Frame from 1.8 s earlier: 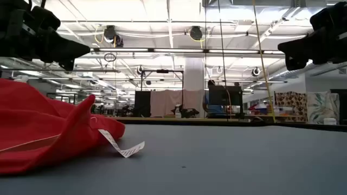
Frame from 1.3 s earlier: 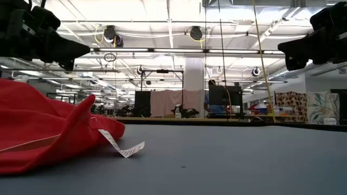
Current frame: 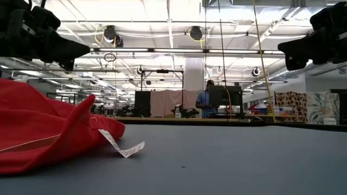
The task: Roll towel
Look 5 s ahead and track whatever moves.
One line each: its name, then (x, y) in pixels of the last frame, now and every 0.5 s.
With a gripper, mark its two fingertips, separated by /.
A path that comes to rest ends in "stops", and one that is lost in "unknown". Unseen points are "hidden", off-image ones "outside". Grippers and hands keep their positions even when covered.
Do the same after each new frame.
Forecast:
robot's left gripper: (88, 50)/(87, 49) (88, 50)/(87, 49) (88, 50)/(87, 49) (88, 50)/(87, 49) (88, 48)/(87, 47) (88, 31)/(87, 29) outside outside (111, 23)/(111, 22) (117, 16)/(115, 14) (101, 63)/(81, 44)
robot's right gripper: (277, 50)/(277, 50) (277, 50)/(277, 50) (277, 50)/(277, 50) (277, 50)/(277, 50) (277, 50)/(277, 50) (277, 49)/(277, 49) (277, 48)/(277, 48) (278, 50)/(278, 50) (279, 17)/(279, 17) (269, 12)/(269, 12) (265, 55)/(265, 55)

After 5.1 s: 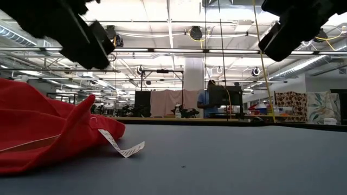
red towel: (46, 127) (46, 132) (55, 126) (90, 105) (116, 107) (155, 97) (173, 92) (172, 91) (173, 82) (201, 84) (207, 92)
robot's left gripper: (108, 71)/(82, 52) (113, 114)/(62, 119) (126, 130)/(124, 131) (198, 63)/(198, 63) (203, 33)/(204, 33) outside outside outside outside outside (177, 5)/(177, 5)
robot's right gripper: (264, 57)/(264, 57) (258, 93)/(258, 93) (238, 84)/(238, 84) (211, 70)/(211, 70) (233, 88)/(235, 89) (208, 93)/(208, 99) (216, 127)/(213, 126) (200, 120)/(201, 119) (218, 50)/(218, 50) (275, 62)/(275, 62) (315, 113)/(313, 113)

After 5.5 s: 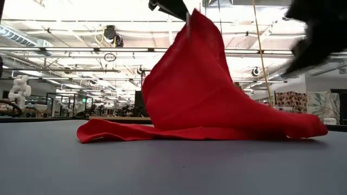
red towel: (201, 99) (202, 100) (203, 101) (209, 99) (219, 96) (227, 96) (234, 97) (236, 94) (218, 77) (197, 85) (236, 104)
robot's left gripper: (190, 17)/(190, 17) (206, 21)/(206, 21) (208, 30)/(208, 30) (190, 42)/(192, 41) (155, 57)/(157, 59) (154, 91)/(158, 95) (164, 99)/(168, 101) (173, 96)/(173, 96) outside outside (154, 70)/(156, 70)
robot's right gripper: (273, 69)/(270, 73) (225, 28)/(228, 27) (219, 43)/(221, 42) (232, 30)/(232, 30) (243, 23)/(243, 23) (251, 22)/(251, 22) (257, 21)/(257, 20) (258, 20)/(258, 20) outside outside (260, 31)/(260, 31)

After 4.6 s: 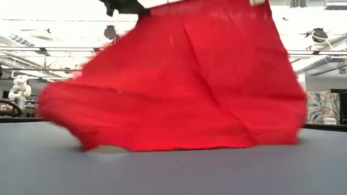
red towel: (192, 87) (247, 108) (258, 111) (258, 111) (258, 111) (258, 113) (250, 118) (238, 124) (228, 129) stops
robot's left gripper: (149, 19)/(149, 19) (150, 77)/(152, 78) (147, 95)/(148, 100) (149, 117)/(147, 123) (151, 123)/(150, 127) (147, 114)/(147, 114) (148, 93)/(148, 93) (145, 100)/(145, 100) (152, 97)/(152, 97) (154, 95)/(154, 95) (150, 98)/(150, 98)
robot's right gripper: outside (261, 36)/(261, 36) (261, 41)/(261, 41) (261, 42)/(261, 42) (262, 42)/(262, 42) (264, 46)/(264, 46) (288, 74)/(288, 74) (305, 84)/(303, 84) (345, 95)/(325, 91) (345, 114)/(327, 102) outside

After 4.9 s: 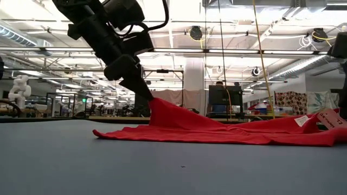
red towel: (228, 129) (228, 129) (233, 126) (237, 125) (241, 125) (244, 127) (242, 128) (238, 131) (234, 133) (228, 134) (228, 134)
robot's right gripper: outside/(342, 108) outside outside (340, 87)/(340, 87) (333, 114)/(331, 114) outside outside outside outside outside outside/(341, 112)

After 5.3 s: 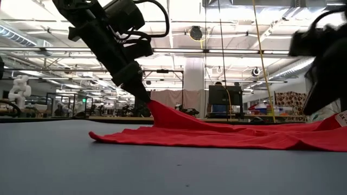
red towel: (228, 134) (228, 134) (228, 134) (228, 134) (228, 134) (227, 134) (207, 126) (182, 116) (175, 113) (178, 115) (178, 115)
robot's left gripper: (149, 99)/(149, 99) (149, 99)/(149, 99) (149, 99)/(149, 99) (149, 99)/(149, 99) (149, 99)/(149, 99) (148, 98)/(148, 98) (131, 72)/(131, 72) (115, 70)/(115, 70) (112, 74)/(112, 74) (118, 64)/(118, 64) (108, 61)/(108, 61)
robot's right gripper: (304, 121)/(304, 120) (330, 120)/(327, 118) outside/(345, 99) outside outside outside (295, 92)/(295, 92) (246, 72)/(246, 72) (239, 81)/(239, 81) (247, 76)/(247, 76) (256, 75)/(256, 75)

